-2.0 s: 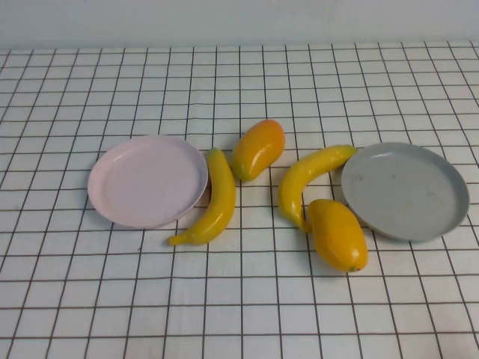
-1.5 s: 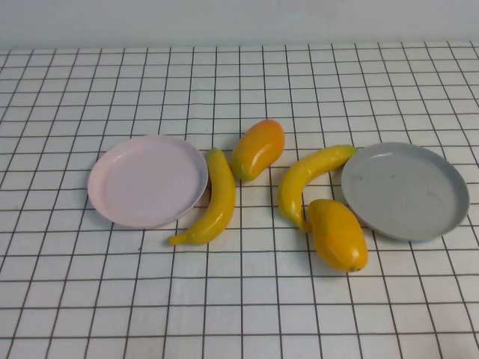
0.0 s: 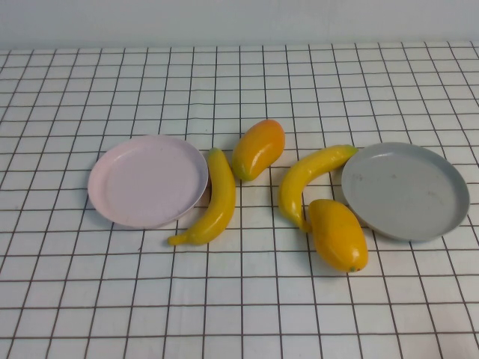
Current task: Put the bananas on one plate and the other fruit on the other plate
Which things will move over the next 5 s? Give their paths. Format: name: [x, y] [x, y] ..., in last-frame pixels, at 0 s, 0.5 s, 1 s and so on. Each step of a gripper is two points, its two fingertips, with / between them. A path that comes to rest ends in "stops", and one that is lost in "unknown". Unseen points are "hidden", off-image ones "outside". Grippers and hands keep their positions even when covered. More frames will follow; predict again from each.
orange papaya with green tip: [258, 150] [258, 150] [258, 150] [258, 150] [258, 150] [258, 150] [258, 150] [260, 147] [240, 108] [185, 133] [111, 186]
robot's left gripper: outside outside outside [14, 265]/[44, 276] [142, 189]/[190, 213] [232, 123]/[272, 146] [234, 138]/[270, 159] [239, 151]/[274, 170] [222, 126]/[250, 143] [164, 143]/[197, 160] [97, 177]/[141, 183]

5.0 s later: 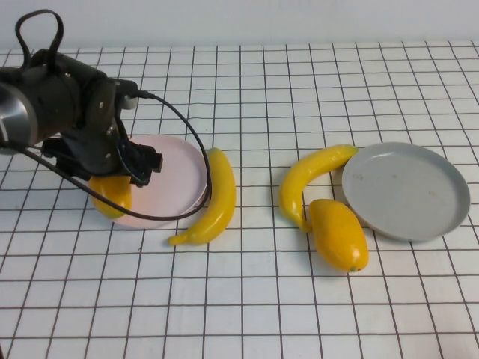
orange papaya with green tip: [111, 186] [132, 179] hidden hidden hidden [109, 180] stops
yellow-orange papaya: [338, 234] [338, 234] [338, 234] [338, 234] [338, 234] [338, 232] [338, 223] [337, 207] [336, 197] [334, 193] [333, 192]
grey plate: [405, 191] [405, 191] [405, 191] [405, 191] [405, 191] [406, 191] [414, 189] [425, 186] [431, 185] stops
robot's left gripper: [97, 177]/[141, 183] [135, 157]/[180, 168] [253, 197]/[297, 221] [318, 202]/[363, 230] [342, 213]/[389, 232] [315, 234]/[359, 255] [319, 236]/[363, 255] [323, 229]/[344, 240] [304, 169]/[323, 180] [319, 174]/[353, 203] [321, 178]/[353, 205]

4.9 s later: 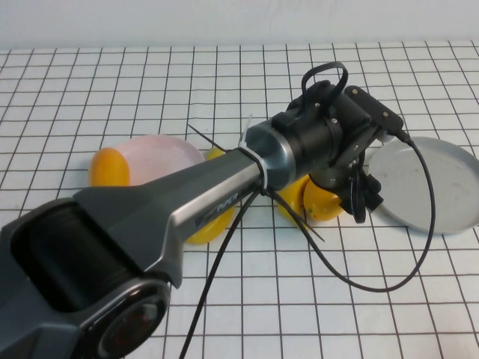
yellow-orange papaya: [333, 191] [335, 192] [284, 122] [166, 166] [157, 158] [147, 140] [143, 147] [171, 182] [173, 176] [181, 177] [183, 177]
robot's left gripper: [323, 171]/[355, 199] [321, 186]/[349, 211] [262, 116]/[296, 139] [149, 166]/[185, 178] [143, 164]/[179, 175] [129, 140]/[168, 148] [123, 150]/[162, 157] [129, 149]/[176, 160] [185, 99]/[189, 102] [126, 73]/[126, 73] [122, 94]/[122, 94]

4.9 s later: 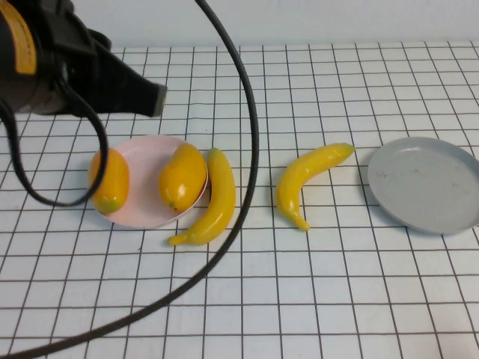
robot's left gripper: [103, 75]/[103, 75] [142, 129]/[142, 129] [26, 192]/[27, 192] outside outside outside stops
robot's right gripper: outside outside outside outside outside outside outside outside outside outside [401, 189]/[402, 189]

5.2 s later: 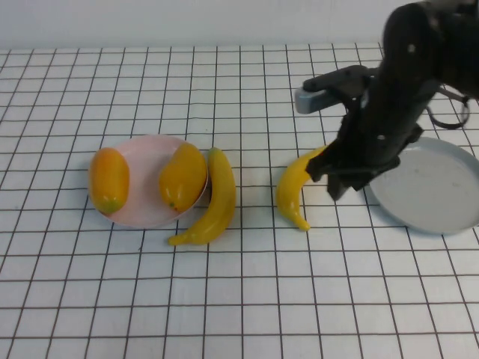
strongly curved banana: [304, 179] [304, 179] [305, 174] [360, 176] [414, 178] [447, 179] stops
robot's right gripper: [335, 192]/[352, 186] [271, 188]/[304, 184] [280, 199]/[301, 198] [391, 185]/[416, 182] [437, 209]/[469, 205] [363, 174]/[397, 173] [223, 217]/[256, 211] [203, 214]/[236, 211] [200, 208]/[233, 205] [202, 211]/[232, 209] [208, 210]/[236, 209]

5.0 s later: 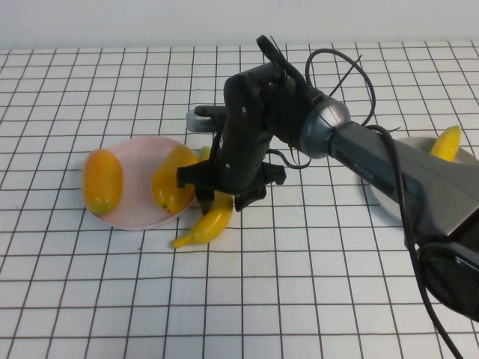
orange papaya with green tip: [103, 182] [103, 182] [103, 182] [103, 182] [86, 188] [82, 189] stops
yellow-orange papaya: [176, 179] [176, 179] [176, 179] [175, 179] [149, 188] [141, 188] [151, 191] stops
gently curved banana: [212, 200] [216, 200] [213, 199] [211, 199] [213, 186] [295, 147] [404, 159] [413, 171] [408, 171] [404, 172] [403, 172]
pink plate: [141, 182] [141, 182] [141, 182] [141, 182] [125, 189] [121, 191] stops
robot's right gripper: [208, 210]/[236, 209] [211, 207]/[240, 206] [201, 202]/[230, 200] [203, 199]/[232, 195] [209, 207]/[231, 204] [294, 119]/[318, 118] [401, 172]/[426, 171] [404, 181]/[430, 180] [403, 160]/[436, 159] outside outside

